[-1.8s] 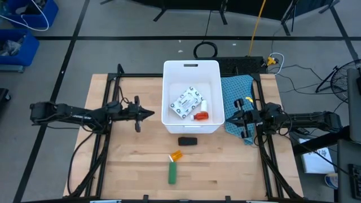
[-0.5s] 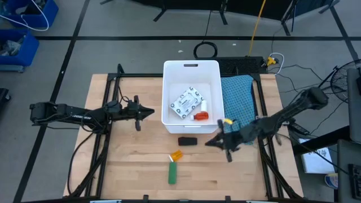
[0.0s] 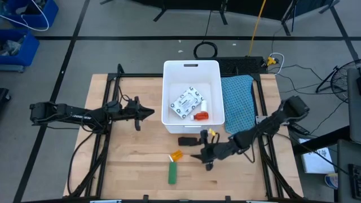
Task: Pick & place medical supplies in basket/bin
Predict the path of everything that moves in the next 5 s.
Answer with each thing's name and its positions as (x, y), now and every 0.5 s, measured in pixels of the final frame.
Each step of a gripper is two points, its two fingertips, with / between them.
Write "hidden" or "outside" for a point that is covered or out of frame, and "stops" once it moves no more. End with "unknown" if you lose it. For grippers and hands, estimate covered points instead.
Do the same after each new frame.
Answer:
black bandage roll: (188, 141) (188, 141) (188, 139) (187, 146) (206, 148) (224, 145) (228, 142) (222, 128) (204, 103) (187, 90) (186, 94)
robot's right gripper: (190, 154)/(189, 145) (187, 151)/(188, 140) (188, 147)/(189, 137) (188, 147)/(188, 144) (207, 143)/(207, 139) (234, 151)/(232, 148) (232, 143)/(231, 140) (231, 137)/(230, 134) (209, 94)/(210, 91) (190, 90)/(190, 88) (189, 97)/(189, 95)

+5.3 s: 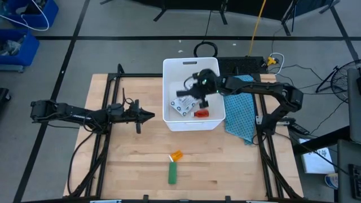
black bandage roll: (186, 93) (188, 91) (189, 89) (191, 87) (193, 85) stops
robot's left gripper: (155, 114)/(155, 115) (155, 113)/(155, 114) (155, 113)/(155, 114) (155, 113)/(155, 114) (155, 112)/(155, 114) (155, 113)/(155, 114) (155, 113)/(155, 114) (155, 113)/(155, 114) (155, 113)/(155, 114) (154, 111)/(155, 112) (162, 127)/(162, 128)
robot's right gripper: (188, 91)/(188, 89) (193, 82)/(193, 80) (193, 89)/(193, 87) (193, 86)/(193, 79) (195, 79)/(197, 70) (212, 91)/(212, 90) (224, 101)/(224, 101) (225, 122)/(225, 122) (230, 120)/(230, 120) stops

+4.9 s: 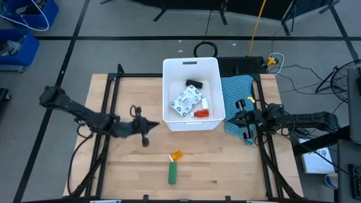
orange pill bottle: (175, 156) hidden hidden hidden hidden hidden hidden (151, 104) (175, 99) (191, 108) (190, 112)
robot's left gripper: (160, 123)/(160, 123) (175, 141)/(176, 146) (177, 147)/(182, 160) (175, 146)/(179, 158) (174, 149)/(175, 155) (172, 141)/(173, 149) (152, 120)/(153, 127) (150, 102)/(152, 108) (183, 94)/(185, 100) (191, 110)/(193, 116) (189, 110)/(191, 116)

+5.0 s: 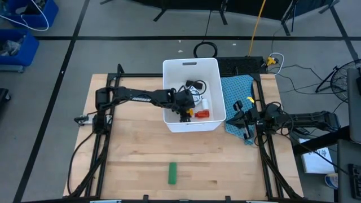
robot's left gripper: (189, 110)/(191, 116) (192, 103)/(193, 114) (172, 111)/(172, 113) (154, 123)/(154, 124) (151, 128)/(151, 128) stops
robot's right gripper: (227, 122)/(227, 122) (227, 122)/(227, 122) (228, 124)/(228, 124) (228, 123)/(228, 123) (228, 122)/(228, 122) (226, 129)/(226, 129) (200, 156)/(199, 155) (182, 173)/(175, 164) (179, 173)/(170, 167) stops

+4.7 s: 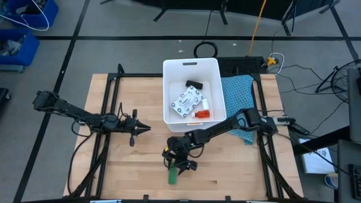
green bandage roll: (172, 173) (172, 173) (173, 169) (174, 161) (187, 148) (210, 134) (225, 120) (210, 89) (192, 87) (190, 93) (191, 96)
robot's left gripper: (151, 128)/(151, 129) (151, 125)/(151, 127) (151, 125)/(151, 127) (151, 126)/(151, 127) (151, 125)/(151, 127) (151, 125)/(151, 127) (151, 125)/(151, 126) (151, 120)/(151, 121) stops
robot's right gripper: (177, 174)/(168, 169) (176, 172)/(170, 169) (175, 170)/(174, 170) (175, 161)/(174, 160) (188, 146)/(187, 145) (221, 133)/(221, 132) (233, 124)/(233, 123) (220, 89)/(220, 88) (192, 84)/(192, 83) (189, 91)/(189, 90) (193, 92)/(193, 89)

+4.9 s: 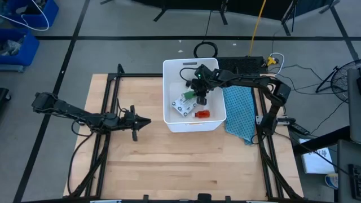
green bandage roll: (191, 95) (194, 103) (197, 109) stops
robot's left gripper: (151, 120)/(151, 121) (151, 120)/(151, 122) (151, 120)/(151, 122) (150, 122)/(150, 122) (148, 118)/(148, 118) (136, 116)/(136, 116) (140, 122)/(140, 122) stops
robot's right gripper: (193, 92)/(193, 90) (193, 89)/(195, 81) (203, 90)/(203, 85) (225, 110)/(225, 110) (231, 115)/(231, 115) (243, 116)/(243, 116) (233, 119)/(233, 119) (230, 122)/(230, 122) (229, 125)/(229, 125) stops

